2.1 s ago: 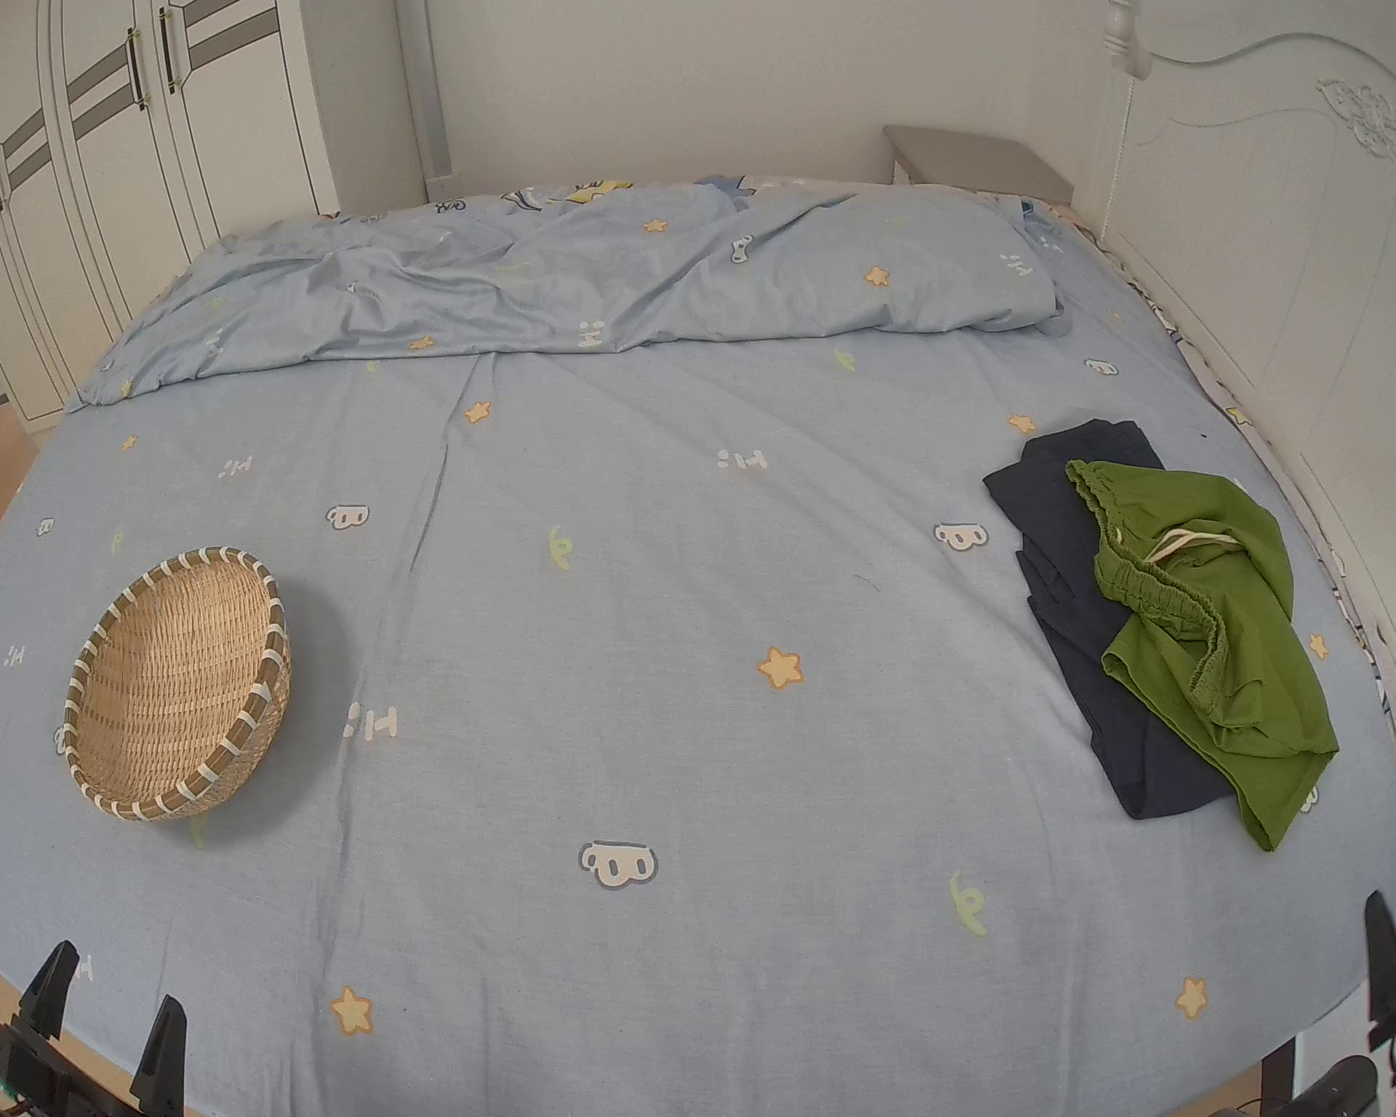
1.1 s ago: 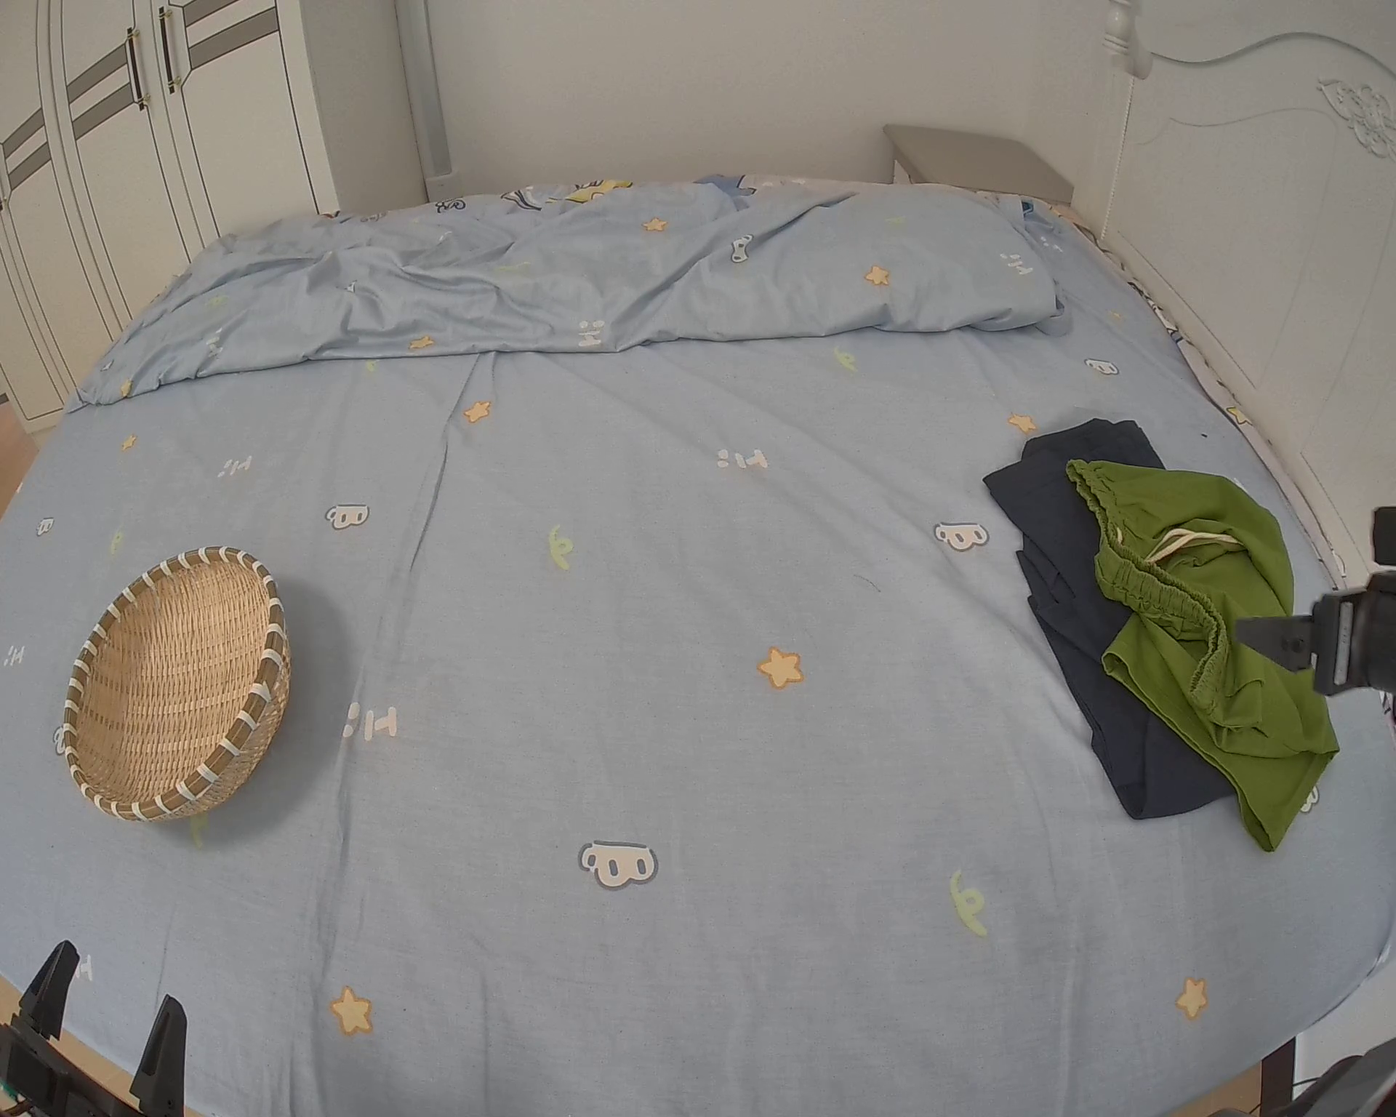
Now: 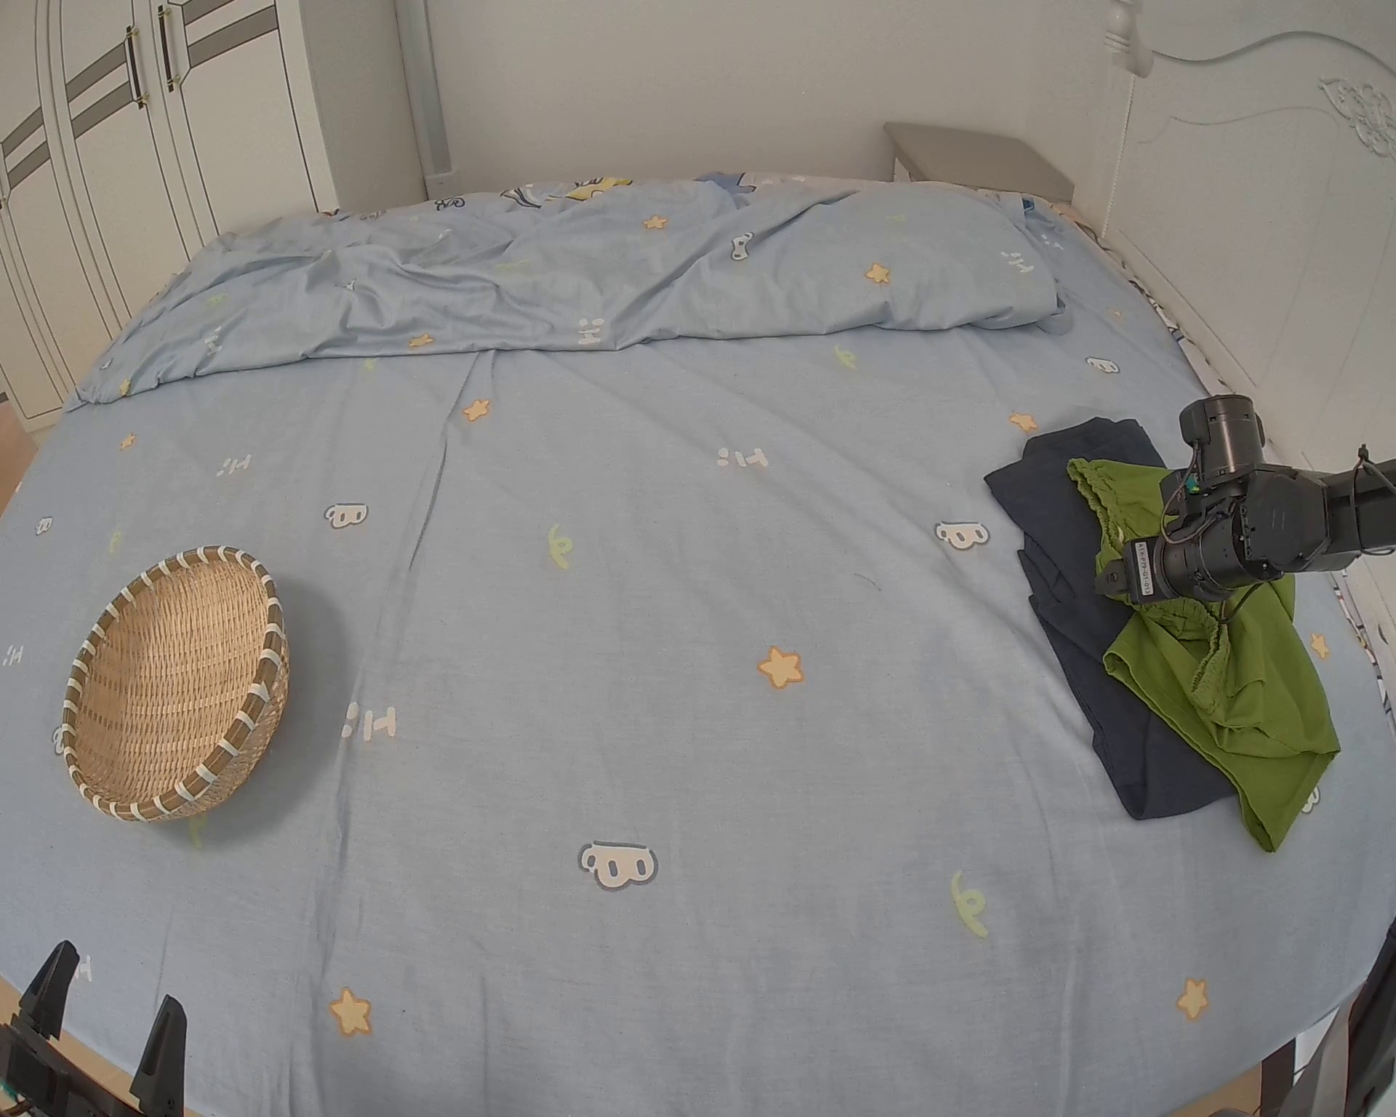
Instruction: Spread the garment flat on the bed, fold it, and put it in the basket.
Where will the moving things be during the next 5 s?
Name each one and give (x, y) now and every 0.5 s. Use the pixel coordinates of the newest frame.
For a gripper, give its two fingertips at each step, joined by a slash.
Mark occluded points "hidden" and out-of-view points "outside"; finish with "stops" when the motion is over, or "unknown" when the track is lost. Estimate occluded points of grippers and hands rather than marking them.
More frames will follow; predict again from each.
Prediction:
green drawstring shorts: (1206, 633) (1206, 632) (1188, 631) (1080, 642) (930, 690) (842, 726) (824, 726) stops
robot's left gripper: (67, 938)/(165, 994) (67, 938)/(165, 994) (67, 937)/(165, 994) (67, 938)/(165, 994) (67, 938)/(165, 994) (67, 938)/(165, 994) (65, 935)/(167, 996) outside/(78, 934) (182, 805)/(248, 855) (413, 852)/(492, 863) (501, 854)/(587, 861)
robot's right gripper: (1095, 587)/(1177, 571) (1130, 579)/(1139, 577) (1096, 559)/(1107, 559) (913, 512)/(927, 518) (635, 460)/(654, 470) (464, 536)/(610, 592) (482, 549)/(665, 615) (784, 503)/(915, 600) (1012, 597)/(1097, 665) (1085, 624)/(1161, 668) (1086, 643)/(1162, 680)

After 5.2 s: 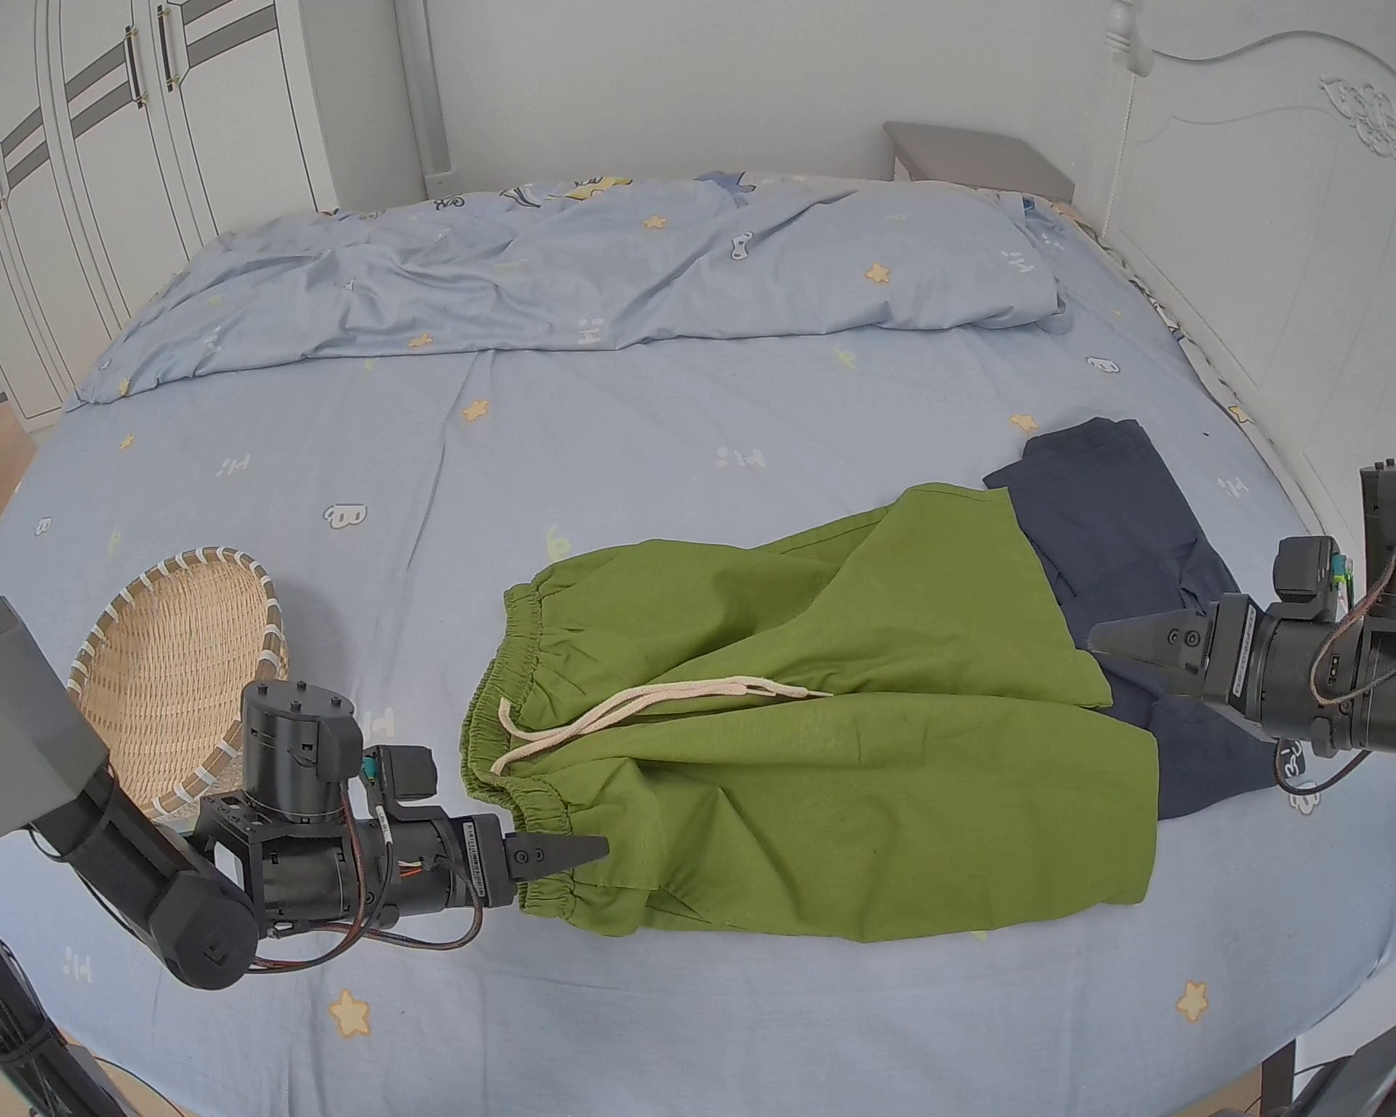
green drawstring shorts: (824, 726) (803, 738) (781, 750) (770, 755) (768, 755) (768, 755) (766, 756) (759, 764) (749, 789) (739, 815) (729, 840)
robot's left gripper: (518, 842)/(595, 836) (535, 864)/(544, 863) (431, 850)/(437, 847) (407, 845)/(413, 841) (407, 843)/(413, 839) (408, 845)/(414, 841) (405, 842)/(411, 838) (381, 857)/(386, 852) (339, 937)/(345, 934) (344, 995)/(350, 994) (348, 1023)/(355, 1024)
robot's right gripper: (1087, 641)/(1163, 680) (1085, 650)/(1161, 688) (1115, 776)/(1173, 789) (1097, 921)/(1146, 921) (1051, 963)/(1099, 960) (1020, 969)/(1065, 969) (1025, 966)/(1050, 969) (1047, 986)/(1051, 986) (1064, 1042)/(1069, 1041) (1073, 1059)/(1078, 1058) (1071, 1075)/(1076, 1074)

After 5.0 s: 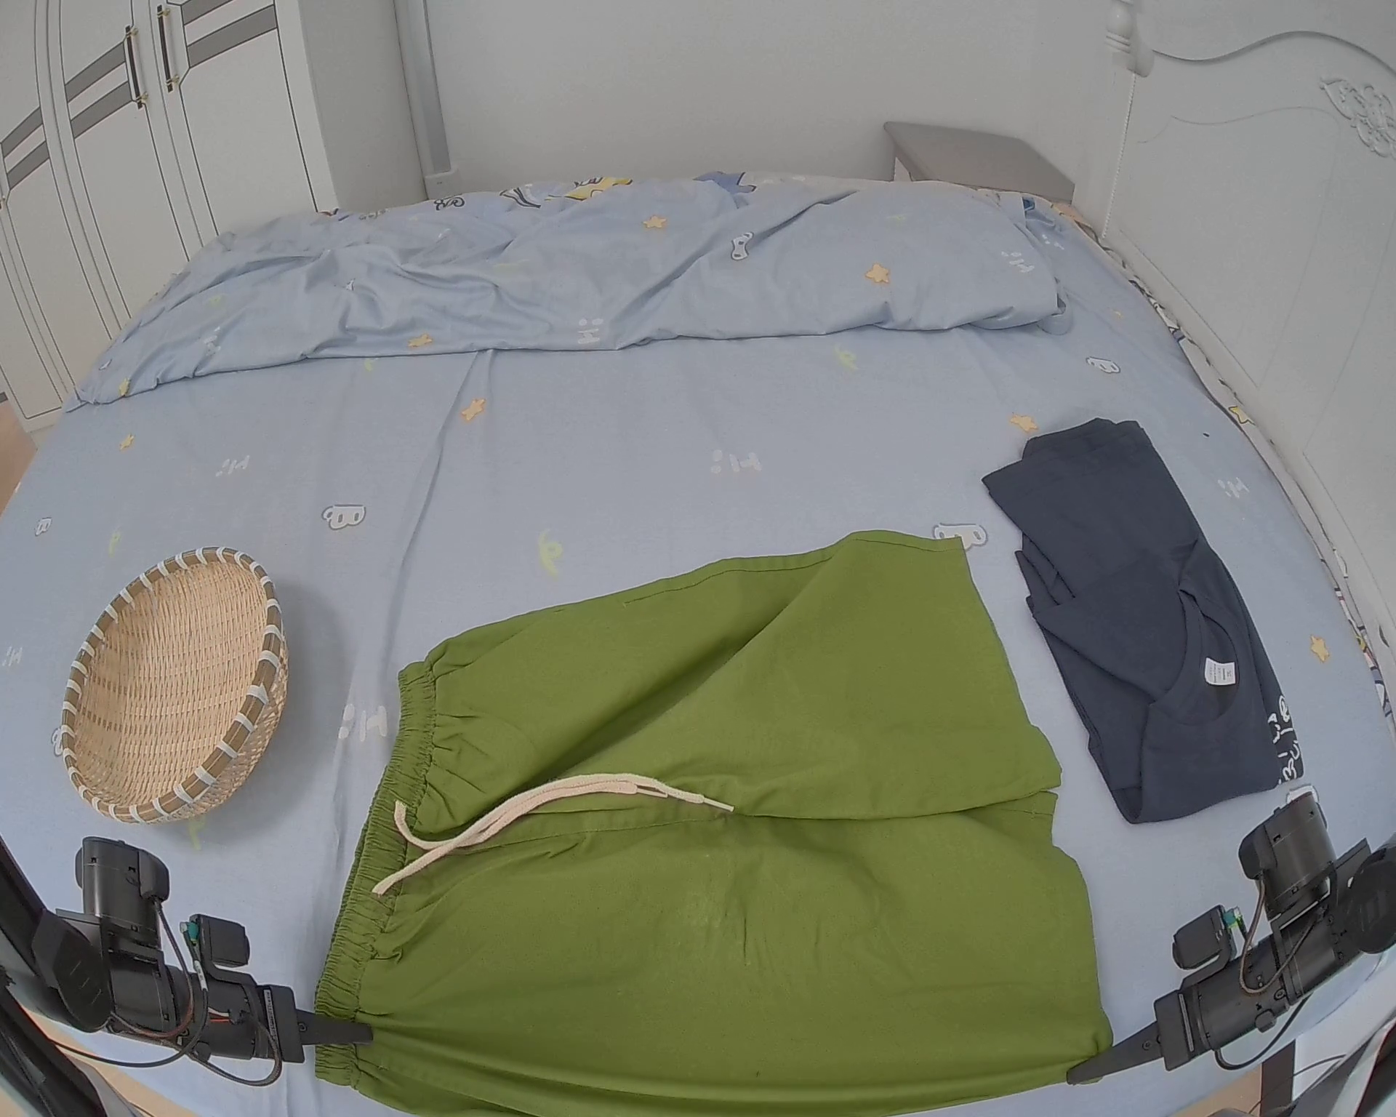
green drawstring shorts: (729, 840) (719, 842) (718, 842) (718, 842) (718, 842) (718, 842) (718, 842) (718, 842) (710, 830) stops
robot's left gripper: (348, 1023)/(355, 1024) (327, 1024)/(383, 1025) (304, 981)/(353, 962) (270, 749)/(314, 716) (342, 575)/(391, 522) (392, 640)/(446, 591) (405, 667)/(459, 621) (428, 681)/(436, 676) (417, 620)/(424, 615) (401, 587)/(408, 582) (402, 590)/(409, 584)
robot's right gripper: (1071, 1075)/(1076, 1074) (1041, 1083)/(1092, 1063) (1053, 1053)/(1102, 1028) (1101, 788)/(1141, 769) (1030, 507)/(1077, 517) (963, 543)/(1015, 550) (962, 550)/(1013, 557) (958, 555)/(1009, 563) (954, 518)/(1005, 524) (923, 532)/(975, 537) (913, 557)/(966, 562)

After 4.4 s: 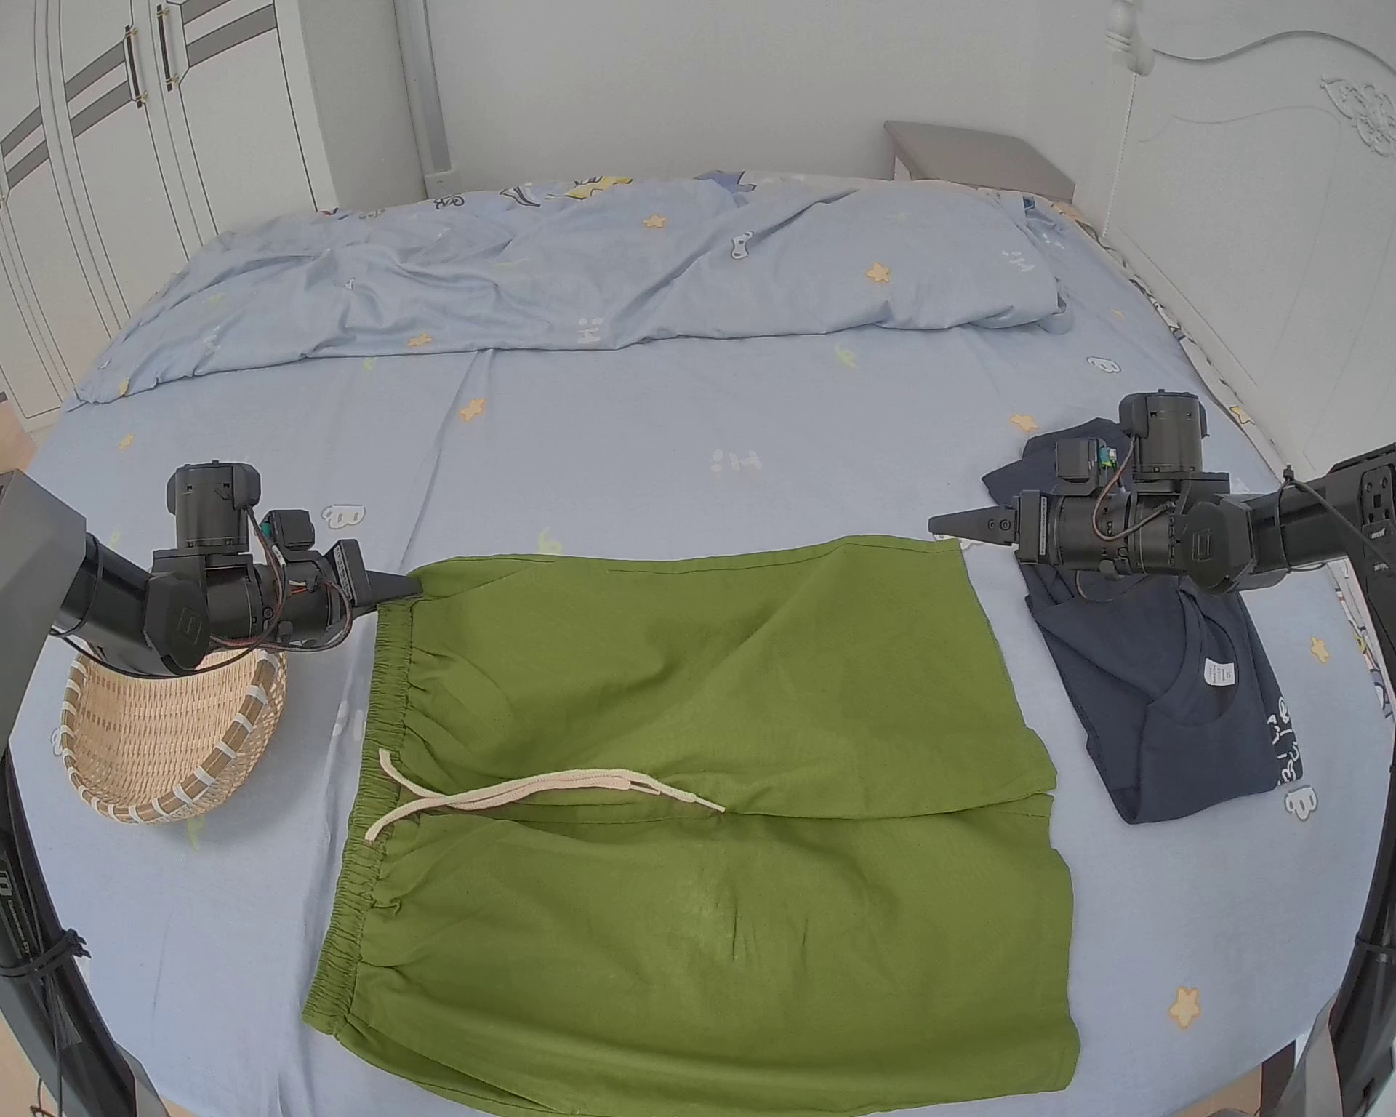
robot's left gripper: (402, 586)/(409, 581) (401, 590)/(409, 584) (402, 590)/(409, 584) (401, 588)/(408, 583) (383, 571)/(390, 566) (377, 573)/(384, 567) (356, 591)/(408, 551) (346, 591)/(401, 547) (324, 833)/(380, 793) (289, 960)/(340, 926) (319, 974)/(372, 948)
robot's right gripper: (926, 529)/(979, 534) (914, 550)/(968, 555) (906, 570)/(957, 575) (935, 573)/(938, 573) (959, 527)/(962, 528) (954, 509)/(958, 510) (922, 505)/(979, 520) (941, 507)/(999, 528) (1013, 629)/(1070, 651) (1020, 734)/(1077, 738) (1020, 734)/(1076, 735)

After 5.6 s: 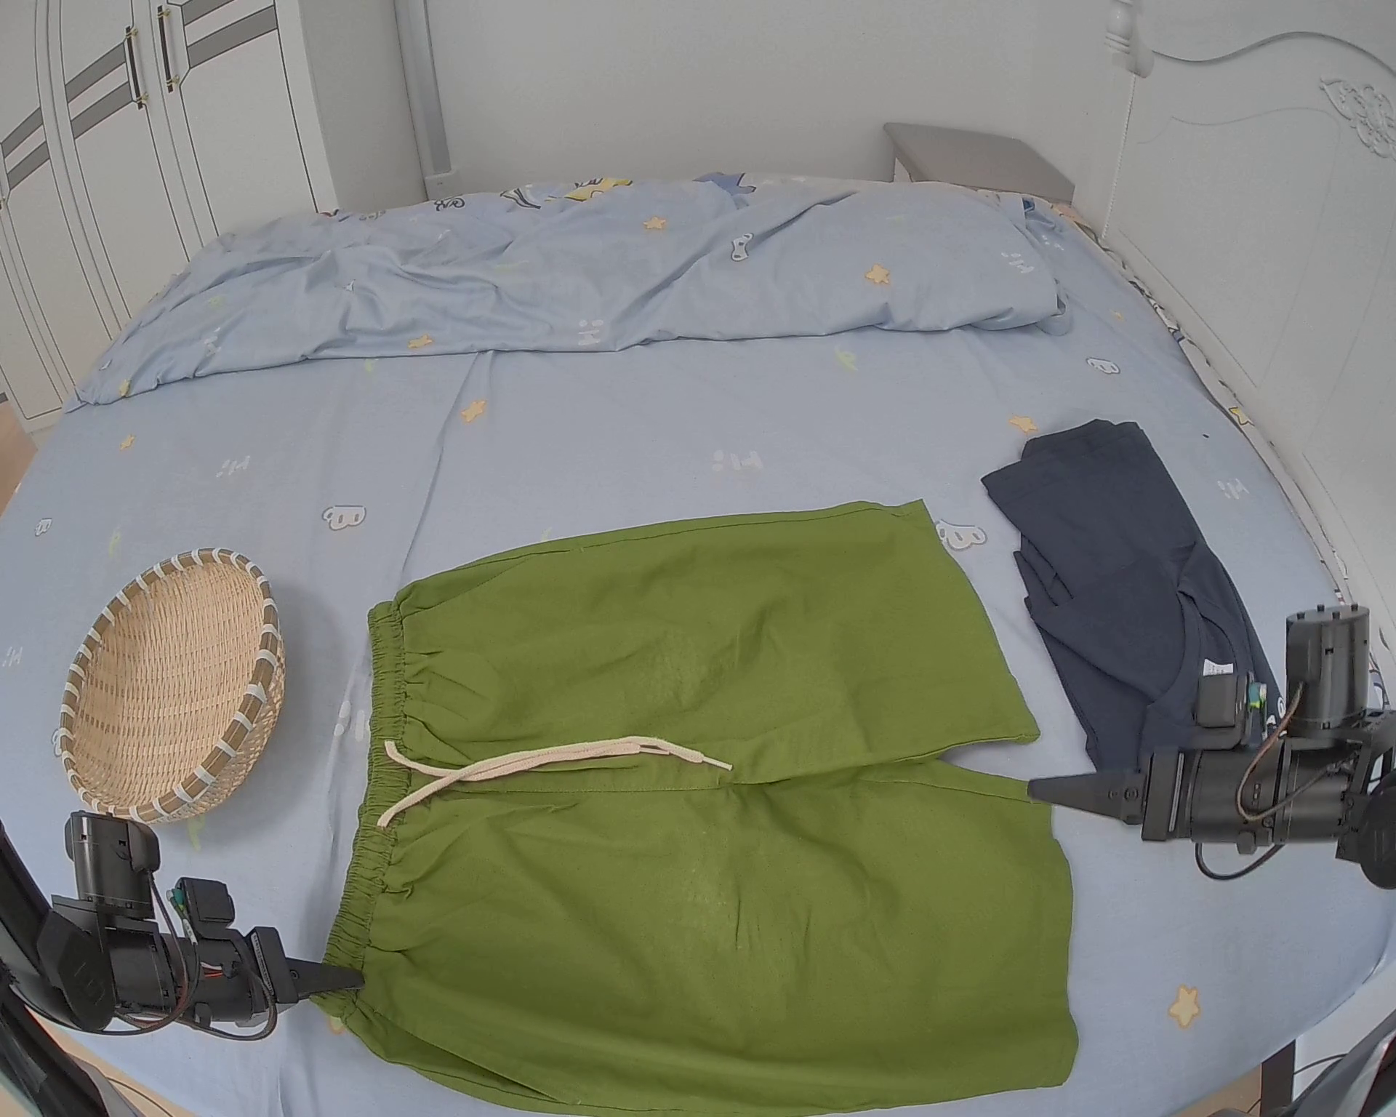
green drawstring shorts: (705, 805) (705, 805) (705, 805) (705, 805) (705, 805) (706, 805) (703, 778) (703, 695) (712, 641) (710, 642) (702, 651)
robot's left gripper: (347, 973)/(352, 970) (344, 971)/(350, 968) (344, 968)/(349, 965) (344, 968)/(349, 965) (343, 968)/(349, 965) (335, 967)/(340, 963) (327, 913)/(332, 907) (312, 673)/(316, 665) (351, 560)/(355, 551) (367, 570)/(372, 562) (368, 607)/(396, 564)
robot's right gripper: (1024, 789)/(1081, 786) (1028, 1019)/(1086, 990) (995, 1101)/(1057, 1060) (970, 1113)/(1028, 1073) (990, 1090)/(1019, 1073) (1022, 1081)/(1027, 1079) (1043, 1013)/(1047, 1011) (1056, 702)/(1060, 702) (1004, 477)/(1009, 480) (981, 504)/(986, 506) (934, 527)/(963, 540)

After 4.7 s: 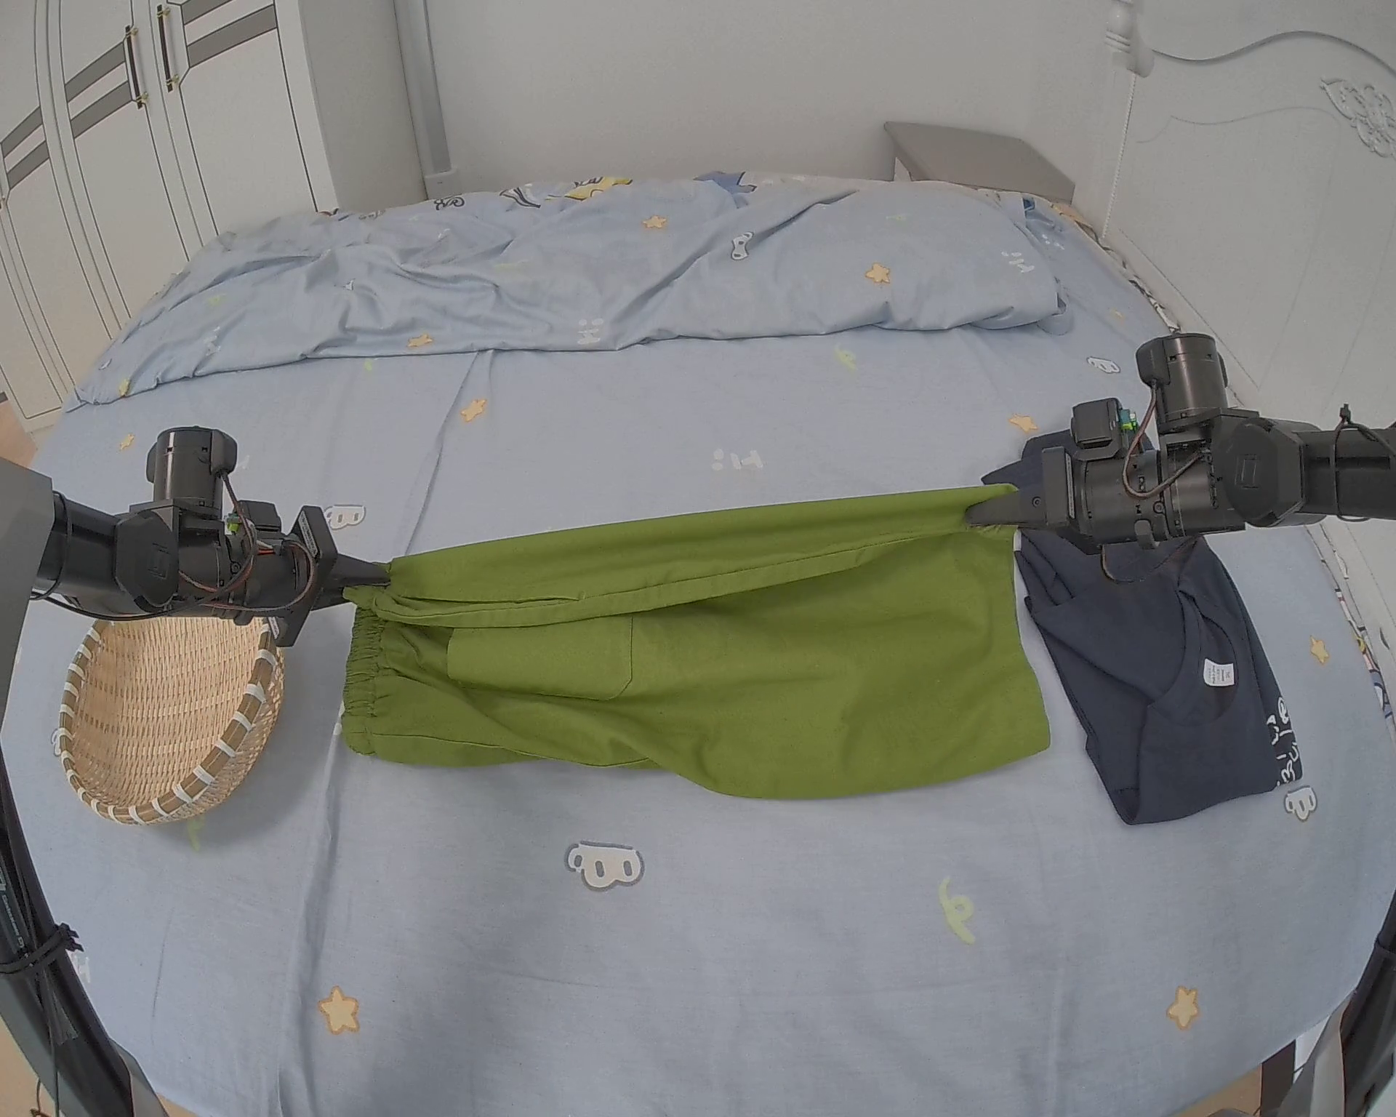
robot's left gripper: (370, 580)/(375, 572) (370, 628)/(417, 554) (395, 616)/(443, 539) (361, 614)/(409, 536) (385, 608)/(435, 530) (398, 541)/(436, 456) (396, 558)/(426, 474) (372, 612)/(419, 545) (364, 673)/(419, 622) (375, 697)/(430, 653) (405, 711)/(445, 664)
robot's right gripper: (969, 518)/(973, 520) (918, 525)/(970, 547) (917, 532)/(969, 554) stops

